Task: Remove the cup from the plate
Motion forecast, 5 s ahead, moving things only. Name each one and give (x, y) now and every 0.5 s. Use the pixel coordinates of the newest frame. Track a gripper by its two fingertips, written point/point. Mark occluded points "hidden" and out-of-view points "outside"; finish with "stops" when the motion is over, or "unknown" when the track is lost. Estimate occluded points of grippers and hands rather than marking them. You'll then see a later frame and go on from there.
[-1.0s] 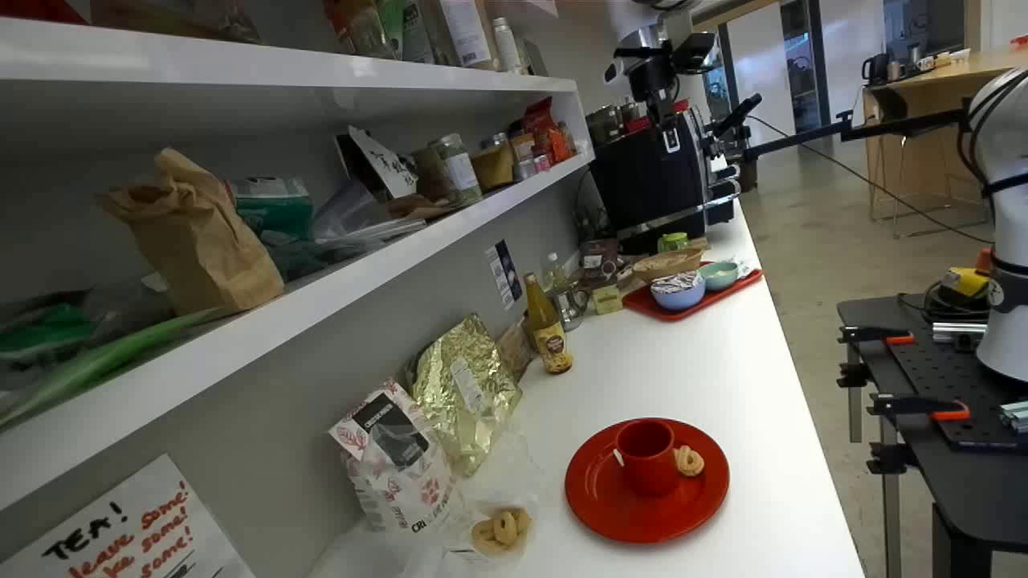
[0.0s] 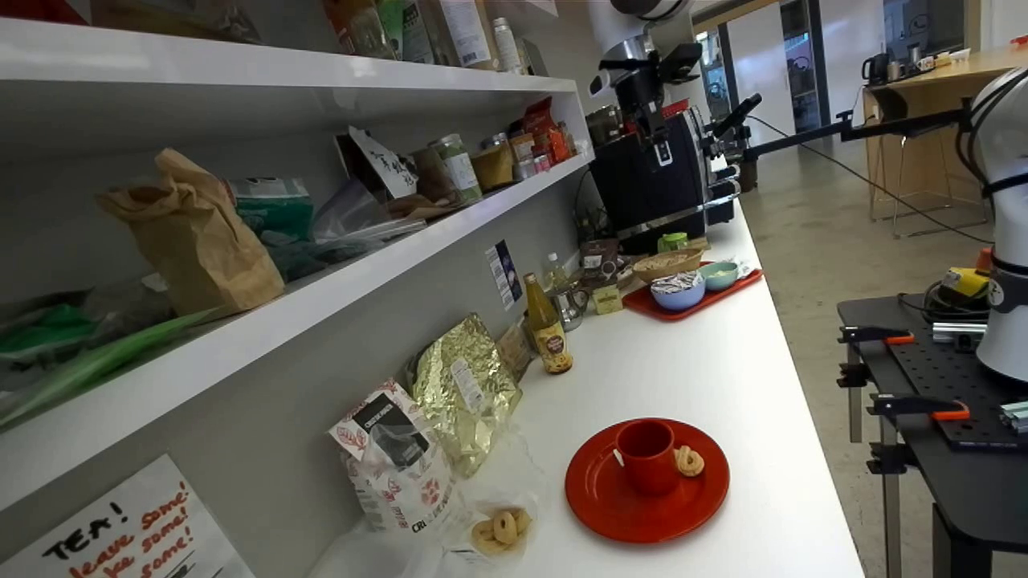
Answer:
gripper: (658, 171)/(666, 167) (613, 209)/(615, 211) (602, 265)/(601, 275) (611, 309)/(610, 325) (636, 355)/(639, 379) (646, 371)/(647, 397) (638, 375)/(635, 402) (636, 386)/(633, 413) (633, 392)/(630, 420) (645, 408)/(646, 436) (651, 421)/(651, 433)

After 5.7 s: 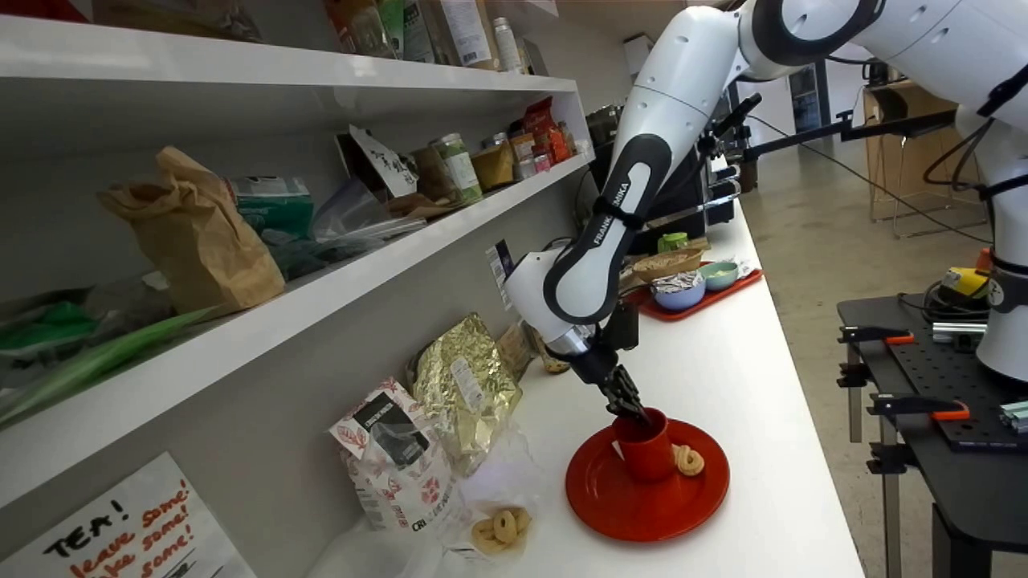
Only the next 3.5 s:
red cup: (644, 445) (624, 413) (629, 386) (638, 373) (646, 375) (654, 381) stops
gripper: (648, 421)/(648, 424) (628, 392)/(628, 395) (633, 364)/(632, 366) (653, 355)/(652, 356) (657, 359)/(656, 361) (665, 366)/(664, 368) stops

